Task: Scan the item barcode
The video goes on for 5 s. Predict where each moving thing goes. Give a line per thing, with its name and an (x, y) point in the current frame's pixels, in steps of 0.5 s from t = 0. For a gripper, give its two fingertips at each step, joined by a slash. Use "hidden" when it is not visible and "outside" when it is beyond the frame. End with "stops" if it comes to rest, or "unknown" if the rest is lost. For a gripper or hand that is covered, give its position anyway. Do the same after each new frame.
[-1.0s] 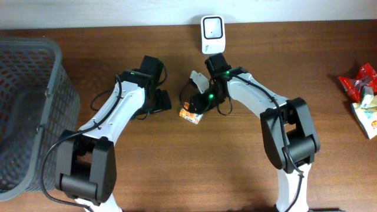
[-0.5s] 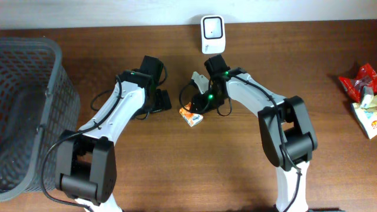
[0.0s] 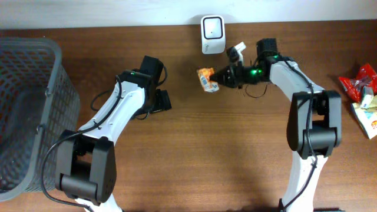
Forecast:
small orange box: (208, 80) (214, 51) (220, 22) hidden hidden (360, 85) (363, 87) (369, 85) (366, 86) (356, 88) (341, 92)
robot's right gripper: (211, 80)/(211, 80) (222, 55)/(222, 55) (240, 24)/(240, 24) (219, 16)/(220, 16) (283, 30)/(284, 30) (369, 79)/outside (358, 67)/outside (290, 110)/(325, 123) (287, 116)/(322, 126) (274, 123)/(304, 124) (260, 131)/(290, 126)

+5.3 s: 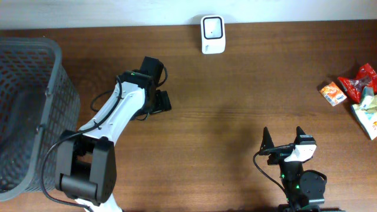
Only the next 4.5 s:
robot's left gripper: (137, 115)/(163, 108) (137, 115)/(163, 108) (135, 109)/(163, 102) (143, 114)/(171, 128) (118, 130)/(148, 139) (106, 131)/(137, 136) (100, 132)/(132, 135) stops

